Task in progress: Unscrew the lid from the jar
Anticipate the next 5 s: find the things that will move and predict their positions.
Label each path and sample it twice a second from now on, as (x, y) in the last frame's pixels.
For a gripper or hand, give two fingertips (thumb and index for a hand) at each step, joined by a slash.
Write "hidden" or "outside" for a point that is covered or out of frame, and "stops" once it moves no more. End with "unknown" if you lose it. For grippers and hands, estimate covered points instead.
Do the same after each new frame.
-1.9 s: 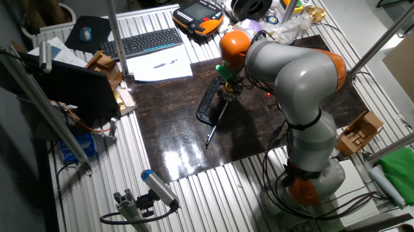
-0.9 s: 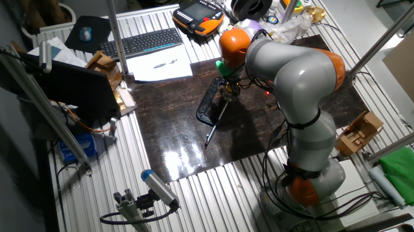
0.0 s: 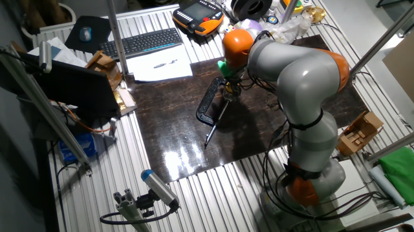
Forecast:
small glass jar: (231, 93) (231, 93) (231, 93) (231, 93) (230, 92) (225, 86) stops
human hand: outside outside outside (198, 37)/(199, 48) (221, 75)/(221, 86) (218, 72)/(217, 84) (222, 73)/(219, 88) (226, 74)/(221, 91) (228, 75)/(222, 92) (232, 74)/(225, 90) (238, 73)/(231, 86)
gripper: (226, 81)/(233, 94) (226, 81)/(234, 94) (230, 77)/(237, 91) (240, 71)/(245, 84) (246, 70)/(252, 83) (248, 69)/(255, 81) (249, 70)/(257, 82) stops

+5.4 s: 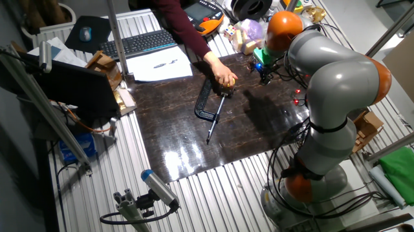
human hand: (237, 77)/(230, 85) (237, 78)/(230, 86) (236, 77)/(230, 87) (236, 77)/(232, 87) (236, 77)/(233, 86) (238, 81)/(234, 87) (234, 76)/(233, 85) (206, 53)/(206, 63) (194, 2)/(190, 5) outside outside
gripper: (249, 72)/(258, 83) (251, 71)/(259, 82) (251, 72)/(260, 83) (252, 73)/(261, 84) (252, 73)/(260, 84) (252, 72)/(260, 83) (251, 72)/(259, 83) (248, 71)/(256, 82) (241, 69)/(250, 83) (235, 71)/(244, 85) (228, 75)/(236, 88)

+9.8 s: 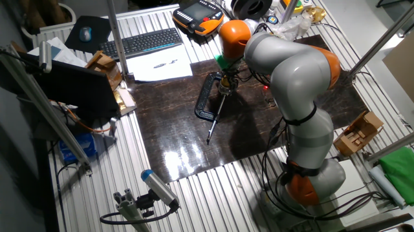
gripper: (222, 75)/(230, 88) (222, 76)/(229, 87) (221, 77)/(230, 87) (220, 77)/(231, 86) (220, 78)/(231, 85) (219, 79)/(232, 84) (219, 79)/(232, 83) (219, 80)/(233, 82) (219, 81)/(233, 81) stops

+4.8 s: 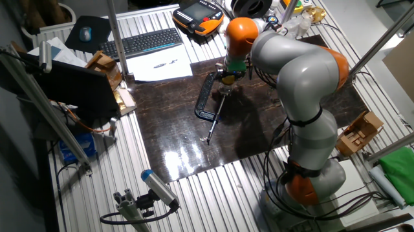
yellow jar lid: (228, 79) (236, 77) (243, 76) (249, 77) (254, 80) (255, 83) (253, 84) stops
gripper: (219, 81)/(233, 80) (223, 78)/(237, 77) (232, 75)/(246, 73) (242, 78)/(256, 77) (247, 82)/(260, 81) (245, 85)/(258, 84) (244, 87)/(257, 86) (244, 87)/(256, 86) (243, 86)/(258, 86) (242, 80)/(257, 80) (240, 78)/(248, 77)

